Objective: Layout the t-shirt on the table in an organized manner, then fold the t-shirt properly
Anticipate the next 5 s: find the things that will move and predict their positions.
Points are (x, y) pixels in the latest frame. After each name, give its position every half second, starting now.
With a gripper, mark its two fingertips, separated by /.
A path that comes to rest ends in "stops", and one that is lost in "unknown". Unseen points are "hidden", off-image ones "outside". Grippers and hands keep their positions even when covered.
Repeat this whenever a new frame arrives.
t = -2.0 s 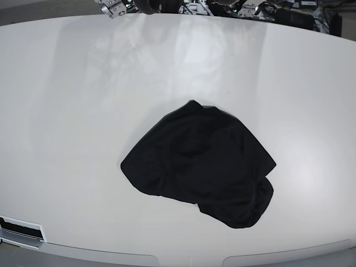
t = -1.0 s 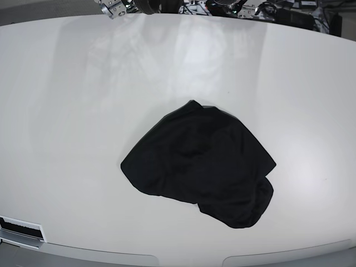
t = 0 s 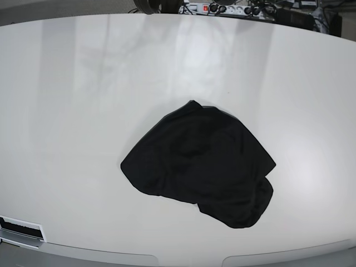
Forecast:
black t-shirt: (204, 163) (204, 163) (204, 163) (204, 163) (204, 163) (204, 163) (204, 164) (204, 164) (204, 164) (207, 164) (201, 181)
robot's left gripper: outside outside (268, 29)/(268, 29) (274, 105)/(274, 105) (270, 89)/(270, 88) (277, 118)/(277, 117) (285, 124)/(285, 124) (282, 116)/(281, 116) stops
robot's right gripper: outside outside (92, 5)/(91, 6) (132, 97)/(131, 98) (162, 113)/(161, 113) (162, 131)/(156, 135) (181, 140)/(162, 148) (186, 194)/(185, 194) (208, 131)/(190, 147) (214, 150)/(214, 151) (190, 221)/(188, 222)

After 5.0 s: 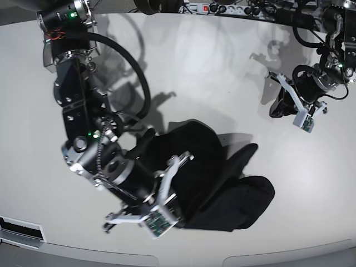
black t-shirt: (201, 181) (141, 184) (138, 183) (137, 182) (137, 182) (137, 184) (141, 179) (138, 172) (134, 165) (127, 153) (126, 149)
robot's left gripper: (281, 114)/(281, 114) (281, 116)/(280, 116) (275, 115)/(275, 115) (275, 115)/(275, 115) (275, 115)/(275, 115) (275, 117)/(275, 116) (275, 117)/(275, 117) (272, 120)/(271, 120) (266, 135)/(266, 135) (251, 129)/(250, 129) (260, 131)/(260, 131)
robot's right gripper: (190, 221)/(188, 222) (84, 237)/(82, 237) (92, 211)/(68, 216) (163, 143)/(144, 159) (143, 137)/(123, 148) (132, 166)/(131, 167) (137, 211)/(135, 212) (99, 175)/(98, 176) (80, 143)/(79, 144) (59, 122)/(46, 128) (150, 107)/(129, 126)

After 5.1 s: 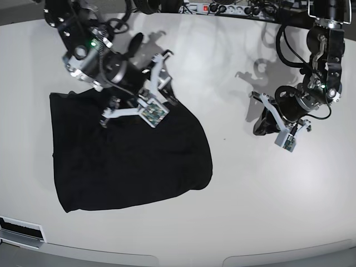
black t-shirt: (126, 149) (126, 149) (126, 152) (123, 157) (107, 154) (112, 145) (111, 128) (109, 119) (110, 114) (112, 114) (124, 112)
robot's right gripper: (169, 103)/(150, 121) (197, 129)/(183, 141) (189, 130)/(188, 131) (166, 207)/(164, 208) (55, 208)/(53, 208) (114, 143)/(112, 145) (111, 63)/(110, 65) (68, 78)/(56, 89) (121, 119)/(100, 135) (171, 127)/(154, 139) (166, 128)/(163, 130)

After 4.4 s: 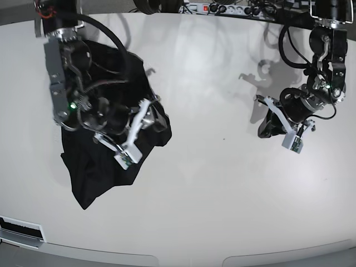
black t-shirt: (110, 114) (121, 112) (133, 110) (142, 113) (143, 136) (143, 159) (148, 177) (138, 162) (116, 163) (117, 149) (117, 135)
robot's left gripper: (270, 136)/(269, 136) (269, 136)/(269, 136) (270, 137)/(270, 136) (270, 136)/(270, 136) (270, 137)/(270, 136) (270, 134)/(270, 134) (273, 132)/(272, 131) (272, 133)/(272, 133) (272, 134)/(272, 133) (261, 133)/(260, 133) (238, 157)/(219, 150)
robot's right gripper: (165, 126)/(147, 138) (171, 122)/(155, 131) (202, 105)/(200, 108) (97, 110)/(95, 113) (74, 169)/(71, 171) (179, 174)/(177, 178) outside (122, 233)/(120, 237) (36, 220)/(34, 222) (31, 124)/(29, 126) (45, 86)/(43, 88)

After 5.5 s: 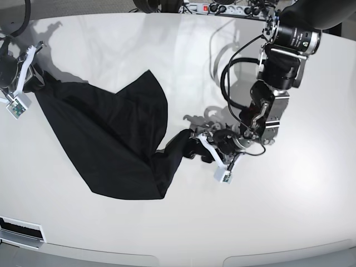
black t-shirt: (117, 135) (117, 135) (121, 136) (137, 138) (157, 140) (172, 142) (173, 142) (176, 142) (169, 141) (165, 141) (165, 141)
robot's left gripper: (211, 163)/(194, 158) (196, 156)/(180, 152) (206, 162)/(205, 162) (266, 202)/(266, 202) (296, 229)/(295, 229) (292, 227)/(291, 227) (285, 213)/(284, 213) (284, 212)/(284, 212) (285, 212)/(284, 212) (284, 209)/(283, 209) (284, 209)/(283, 209)
robot's right gripper: (46, 86)/(44, 88) (46, 88)/(44, 90) (45, 103)/(43, 106) (11, 128)/(9, 130) (14, 103)/(1, 109) (47, 107)/(36, 117) (123, 79)/(112, 93) (125, 88)/(108, 104) (124, 119)/(108, 135) (131, 93)/(115, 107) (125, 106)/(117, 113)

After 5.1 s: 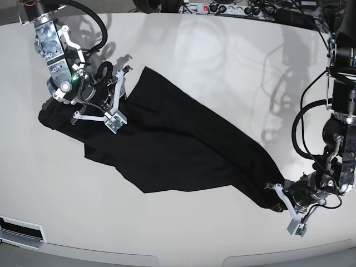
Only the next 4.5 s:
black t-shirt: (165, 141) (166, 141) (167, 141) (162, 134) (156, 154) (152, 195) (165, 170) (179, 134) (170, 149) (152, 184)
robot's left gripper: (283, 209)/(283, 209) (284, 209)/(283, 209) (288, 206)/(288, 206) (301, 187)/(300, 187) (307, 211)/(306, 210) outside (305, 223)/(305, 223) (278, 96)/(278, 96) (300, 225)/(300, 225) outside
robot's right gripper: (125, 106)/(117, 113) (110, 124)/(109, 124) (92, 128)/(91, 129) (70, 104)/(69, 105) (60, 174)/(59, 175) outside (59, 141)/(58, 142) (81, 49)/(80, 50) (32, 209)/(31, 209) (13, 237)/(12, 238)

